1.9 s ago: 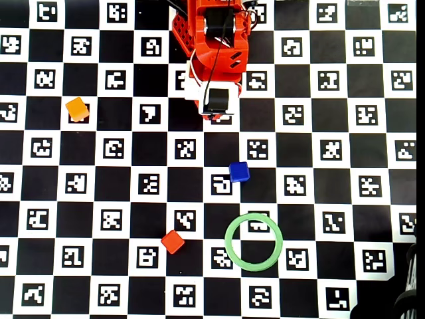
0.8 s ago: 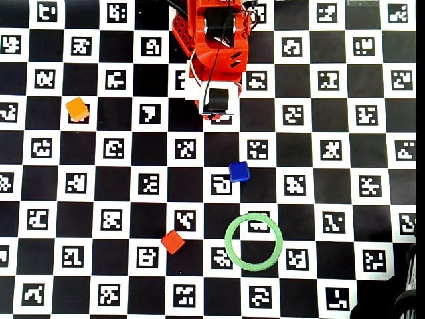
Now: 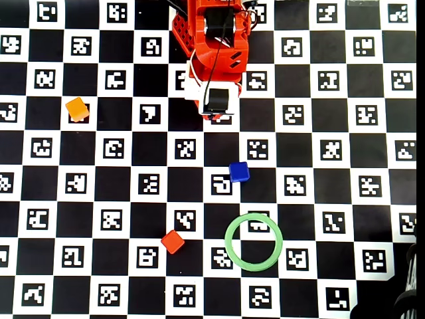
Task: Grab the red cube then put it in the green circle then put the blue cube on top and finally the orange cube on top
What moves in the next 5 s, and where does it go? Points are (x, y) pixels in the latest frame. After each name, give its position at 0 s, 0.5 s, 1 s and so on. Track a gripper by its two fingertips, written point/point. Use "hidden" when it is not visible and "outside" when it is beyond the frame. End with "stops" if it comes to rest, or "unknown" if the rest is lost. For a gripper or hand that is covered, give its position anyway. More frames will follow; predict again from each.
red robot gripper: (208, 119)/(214, 119) (208, 119)/(214, 119) (208, 119)/(214, 119) (208, 119)/(214, 119) (208, 117)/(215, 117) (209, 112)/(215, 114) (211, 108)/(216, 111) (214, 144)/(219, 159) (208, 189)/(211, 224) (194, 214)/(193, 252) (183, 223)/(179, 261)

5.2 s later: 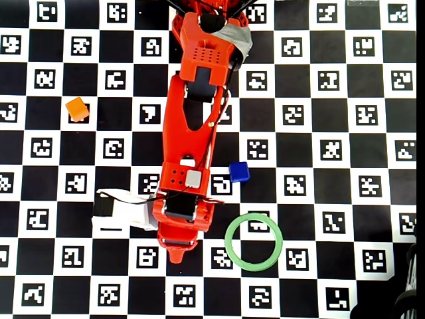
red robot gripper: (180, 224)/(175, 263) (178, 229)/(172, 269) (177, 231)/(170, 270) (177, 230)/(165, 268) (177, 230)/(156, 265) (178, 231)/(152, 263) (180, 232)/(151, 263) (182, 234)/(154, 266) (180, 235)/(157, 264) (179, 235)/(160, 259) (178, 234)/(163, 254)

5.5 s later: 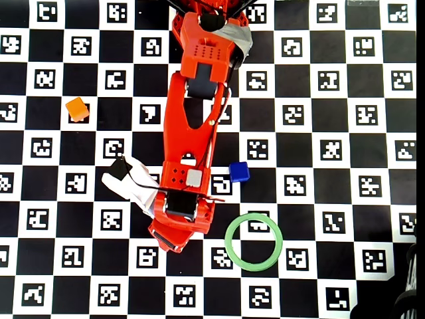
red robot gripper: (178, 233)/(166, 249) (192, 225)/(184, 242) (236, 220)/(234, 238) (268, 226)/(271, 244) (264, 237)/(267, 255) (260, 235)/(262, 255) (258, 235)/(260, 253) stops

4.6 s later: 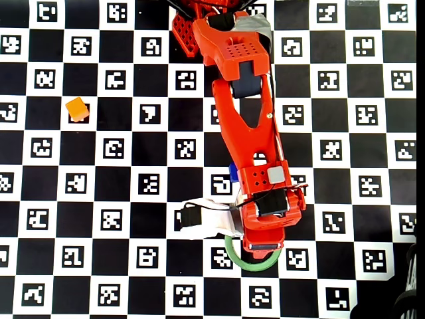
red robot gripper: (256, 235)/(258, 253) (256, 233)/(258, 257) (255, 232)/(258, 260) (254, 231)/(258, 264) (254, 230)/(258, 271) (254, 229)/(258, 274) (255, 228)/(259, 272) (250, 208)/(250, 254) (247, 188)/(246, 234) (251, 164)/(255, 209) (249, 160)/(255, 204)

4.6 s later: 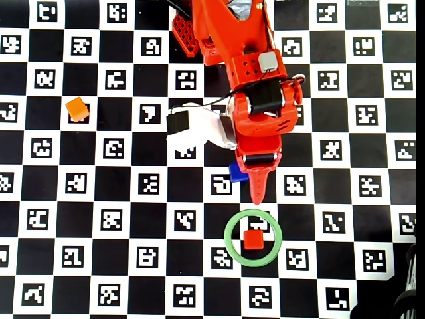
red robot gripper: (252, 159)/(257, 204) (249, 160)/(255, 203) (246, 161)/(253, 203) (243, 162)/(249, 203) (241, 163)/(248, 205) (241, 163)/(248, 205) (240, 163)/(248, 204) (240, 163)/(245, 190) (240, 164)/(243, 182) (242, 164)/(246, 183) (251, 176)/(255, 195)

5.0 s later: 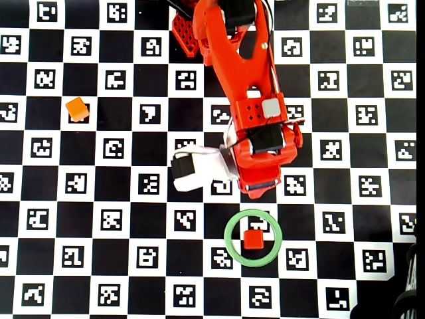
red robot gripper: (251, 176)/(255, 195) (262, 195)/(266, 214) (268, 213)/(271, 232) (267, 225)/(270, 244) (265, 234)/(267, 253) (262, 236)/(264, 255) (259, 237)/(261, 255) (259, 237)/(261, 255) (259, 237)/(261, 256) (259, 237)/(261, 256) (258, 236)/(261, 274)

